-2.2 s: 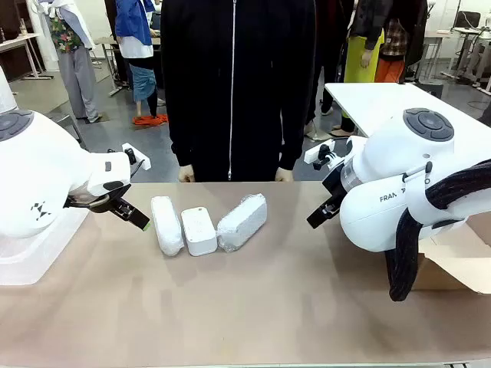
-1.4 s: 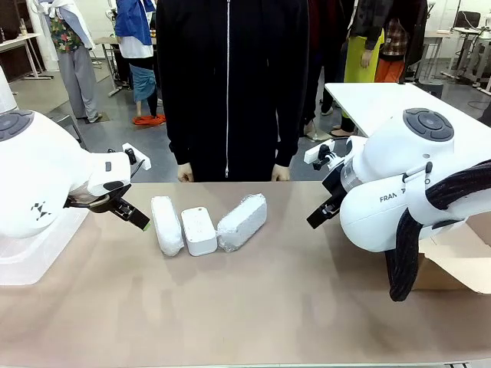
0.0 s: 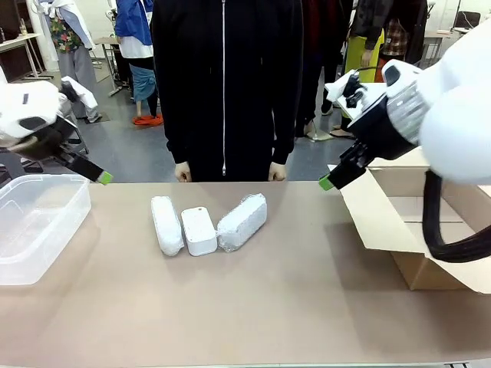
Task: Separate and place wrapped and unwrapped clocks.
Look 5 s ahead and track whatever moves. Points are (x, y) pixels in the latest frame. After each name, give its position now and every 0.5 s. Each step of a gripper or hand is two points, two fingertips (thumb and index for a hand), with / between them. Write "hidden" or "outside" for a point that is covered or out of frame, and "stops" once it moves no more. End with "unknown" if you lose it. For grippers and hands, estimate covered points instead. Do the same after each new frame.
hand on the left: (189, 181)/(185, 183) (189, 181)/(185, 183) (189, 181)/(185, 183) (178, 148)/(175, 146) (174, 132)/(167, 133) (180, 143)/(165, 153) (186, 153)/(163, 173) stops
hand on the right: (270, 180)/(275, 182) (270, 180)/(275, 182) (270, 180)/(275, 182) (271, 180)/(276, 182) (274, 180)/(279, 182) (278, 180)/(284, 181) (283, 179)/(288, 181) (281, 179)/(286, 181) (277, 179)/(282, 181) (274, 179)/(278, 181) (273, 179)/(278, 181)
robot's left gripper: (104, 178)/(80, 161) (83, 169)/(65, 151) (77, 174)/(62, 155) stops
robot's right gripper: (345, 159)/(325, 183) (348, 152)/(333, 176) (348, 153)/(334, 177) (349, 153)/(335, 177) (348, 153)/(335, 177) (349, 153)/(335, 177) (349, 153)/(335, 177) (349, 152)/(335, 177) (306, 151)/(284, 169) (227, 167)/(193, 172) (217, 175)/(183, 178)

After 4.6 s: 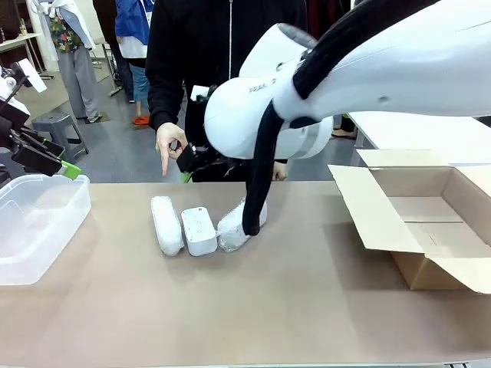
bubble-wrapped white clock: (167, 225) (167, 225) (167, 225) (167, 225) (167, 225) (167, 225) (167, 226) (167, 226) (167, 226) (163, 213) (161, 187)
robot's right gripper: (221, 173)/(186, 177) (217, 177)/(182, 180) (207, 181)/(171, 183) (184, 200)/(146, 202) (187, 206)/(151, 210) (186, 214)/(151, 219) (183, 220)/(149, 226) (178, 223)/(156, 227) (170, 224)/(165, 225) (174, 217)/(155, 220) (171, 166)/(150, 168)

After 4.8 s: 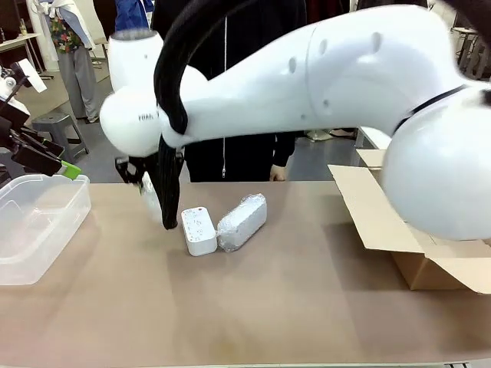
bubble-wrapped white clock: (156, 192) (168, 179) (180, 165) (187, 157) (187, 156) (192, 151) (250, 130) (358, 128) (395, 155) (400, 163) (435, 178)
robot's right gripper: (167, 184)/(146, 187) (185, 154)/(162, 156) (202, 150)/(179, 151) (197, 150)/(174, 151) (198, 150)/(174, 151) (198, 149)/(175, 150) (257, 105)/(232, 106) (375, 126)/(348, 123) (403, 154)/(378, 148) (415, 158)/(390, 153) (455, 176)/(430, 175)

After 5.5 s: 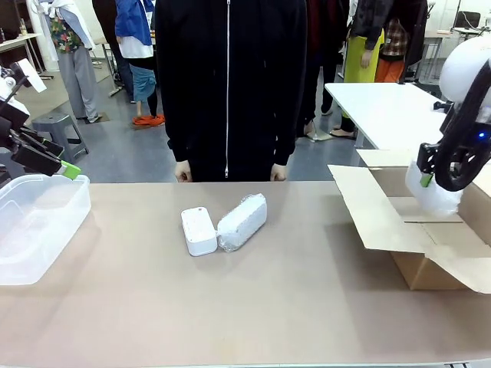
bubble-wrapped white clock: (433, 188) (426, 197) (422, 208) (422, 220) stops
robot's right gripper: (448, 185)/(427, 184) (435, 194)/(408, 193) (446, 194)/(413, 193) (455, 185)/(416, 182) (478, 147)/(434, 145) (476, 145)/(431, 142) (478, 143)/(433, 140) (478, 143)/(433, 140) (446, 140)/(405, 140) (352, 143)/(326, 154) (342, 146)/(332, 162)

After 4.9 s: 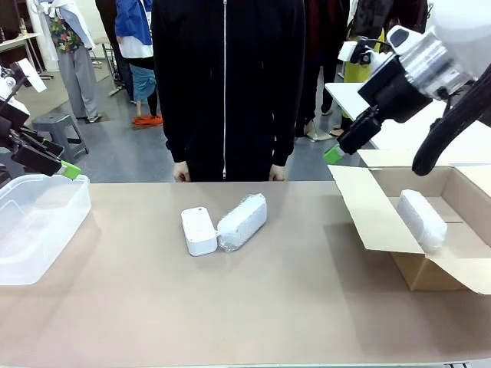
hand on the left: (189, 181)/(184, 183) (189, 181)/(184, 183) (189, 149)/(178, 153) (240, 163)/(235, 186) (245, 162)/(239, 186) (242, 158)/(236, 183) (239, 154)/(233, 179) (236, 152)/(231, 178) (234, 152)/(230, 177) (232, 152)/(229, 176) (230, 153)/(228, 176)
hand on the right: (270, 180)/(275, 182) (270, 180)/(275, 182) (272, 180)/(277, 182) (282, 177)/(285, 179) (285, 177)/(287, 179) (282, 178)/(285, 180) (279, 179)/(283, 181) (277, 179)/(281, 181) stops
robot's right gripper: (341, 143)/(328, 160) (339, 146)/(330, 166) (339, 148)/(330, 169) (340, 148)/(331, 169) (340, 148)/(331, 169) (340, 148)/(331, 169) (321, 140)/(320, 160) (268, 154)/(287, 167) (251, 158)/(275, 174) (245, 164)/(268, 181) (236, 188)/(261, 203)

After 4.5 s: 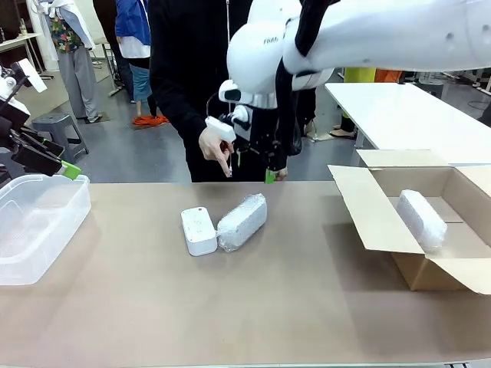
bubble-wrapped white clock: (242, 222) (242, 222) (242, 222) (242, 222) (242, 222) (242, 222) (242, 222) (238, 196) (233, 167) (234, 163) (229, 161)
hand on the left: (232, 152)/(229, 176) (230, 153)/(228, 176) (228, 155)/(227, 176) (225, 155)/(224, 176) (222, 155)/(221, 176) (221, 155)/(220, 176) (220, 154)/(219, 175) (205, 95)/(203, 107) (187, 153)/(182, 157) (186, 176)/(180, 179) (186, 177)/(180, 181)
robot's right gripper: (245, 164)/(268, 181) (236, 188)/(261, 203) (239, 197)/(264, 210) (237, 203)/(262, 216) (237, 209)/(258, 219) (243, 216)/(253, 221) (242, 216)/(251, 220) (237, 189)/(251, 195) (231, 152)/(248, 160) (232, 153)/(248, 161) (227, 150)/(243, 158)

